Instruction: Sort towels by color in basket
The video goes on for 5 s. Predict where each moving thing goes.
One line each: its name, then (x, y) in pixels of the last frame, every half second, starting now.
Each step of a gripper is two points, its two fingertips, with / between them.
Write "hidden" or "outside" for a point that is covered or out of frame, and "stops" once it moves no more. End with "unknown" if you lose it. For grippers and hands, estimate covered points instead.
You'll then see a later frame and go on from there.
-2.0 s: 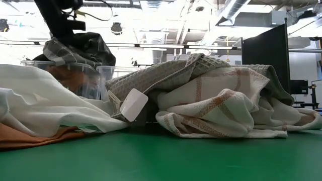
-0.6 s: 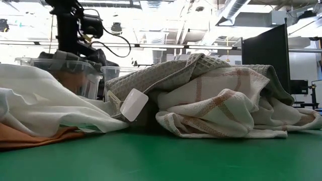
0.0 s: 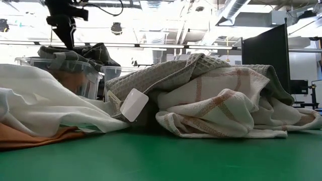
dark gray plaid towel: (78, 60) (78, 60) (78, 60) (75, 58) (70, 58) (62, 60) (63, 61) (64, 63) (64, 64) (64, 64) (61, 64)
robot's left gripper: (74, 50)/(73, 49) (83, 28)/(84, 24) (105, 44)/(105, 40) (98, 61)/(97, 60) (69, 50)/(69, 50) (49, 49)/(49, 49) (75, 64)/(75, 64) (65, 92)/(65, 92) (71, 60)/(73, 58) (86, 66)/(91, 64) (80, 78)/(86, 78)
robot's right gripper: outside (117, 6)/(128, 19) outside/(146, 9) outside/(150, 5) outside/(150, 4) outside/(149, 3) outside/(148, 0) outside outside outside outside

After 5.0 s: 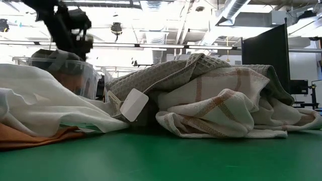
dark gray plaid towel: (61, 64) (61, 64) (63, 74) (62, 67) (63, 65) (64, 70) (65, 73) (66, 71) stops
robot's left gripper: (80, 78)/(86, 78) (64, 53)/(66, 51) (54, 98)/(53, 98) (63, 65)/(63, 65) (47, 55)/(44, 50) (68, 83)/(68, 81) (67, 78)/(66, 76) (62, 53)/(62, 50) (73, 28)/(75, 24) outside outside
robot's right gripper: outside outside outside outside outside outside outside outside outside/(159, 12) (165, 16)/(179, 28) (184, 20)/(198, 31)

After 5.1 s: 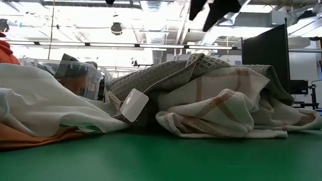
gray waffle towel: (258, 86) (257, 85) (246, 81) (203, 68) (154, 37) (130, 33) (148, 34) (157, 47) (144, 66) (132, 84) (131, 84)
robot's left gripper: outside outside (125, 20)/(128, 12) (125, 19)/(129, 11) (124, 1)/outside outside outside (103, 13)/(107, 9) (91, 25)/(96, 23) (89, 31)/(94, 29) (89, 30)/(95, 28)
robot's right gripper: (190, 22)/(204, 33) (233, 31)/(245, 44) (212, 86)/(220, 89) (180, 55)/(180, 55) outside outside outside outside (131, 51)/(131, 51) (130, 71)/(130, 71) (138, 47)/(143, 52)

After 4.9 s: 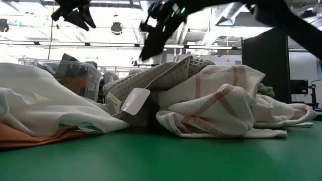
robot's left gripper: (90, 30)/(95, 28) (87, 32)/(92, 29) (87, 31)/(92, 29) (85, 37)/(90, 34) (84, 40)/(89, 37) (85, 35)/(90, 31) (110, 61)/(114, 59) (115, 75)/(117, 75) (132, 78)/(132, 78) (133, 85)/(133, 84) (107, 56)/(111, 54)
robot's right gripper: (139, 58)/(142, 62) (123, 55)/(127, 56) (127, 79)/(130, 78) (134, 65)/(139, 65) (115, 49)/(120, 51) (114, 62)/(119, 63) (151, 28)/(155, 32) (162, 26)/(165, 30) (160, 25)/(163, 29) (160, 24)/(163, 29) (168, 19)/(172, 24)

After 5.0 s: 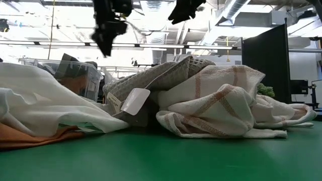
dark gray plaid towel: (66, 70) (70, 72) (76, 75) (78, 75) (79, 72) stops
clear plastic bin: (61, 82) (65, 83) (72, 84) stops
robot's left gripper: (107, 56)/(111, 54) (72, 76)/(73, 75) (93, 84)/(91, 84) (88, 79)/(88, 79) (91, 67)/(92, 68) (93, 57)/(95, 56) (82, 66)/(85, 67) (81, 90)/(81, 90) (89, 58)/(93, 57) (108, 14)/(111, 9) (94, 11)/outside
robot's right gripper: (168, 19)/(172, 24) (164, 18)/(168, 22) (162, 15)/(165, 20) (161, 16)/(165, 21) (169, 62)/(173, 65) (161, 85)/(165, 84) (171, 80)/(175, 80) (172, 41)/(177, 43) (173, 36)/(178, 38) (152, 7)/(157, 17) (116, 11)/(131, 27)

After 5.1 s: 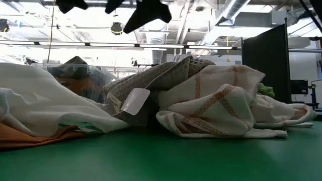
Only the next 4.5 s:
light gray ribbed cloth: (101, 108) (101, 108) (101, 108) (100, 108) (97, 62) (131, 44) (147, 51) (127, 56) (135, 69) (128, 64)
robot's left gripper: (88, 4)/outside (70, 7)/outside outside outside outside outside stops
robot's right gripper: (108, 15)/(126, 33) (87, 64)/(109, 74) (92, 99)/(109, 98) (90, 108)/(91, 108) (106, 7)/(106, 8) outside (137, 11)/(137, 11) (123, 28)/(123, 28) (140, 48)/(140, 48) (140, 56)/(140, 56)

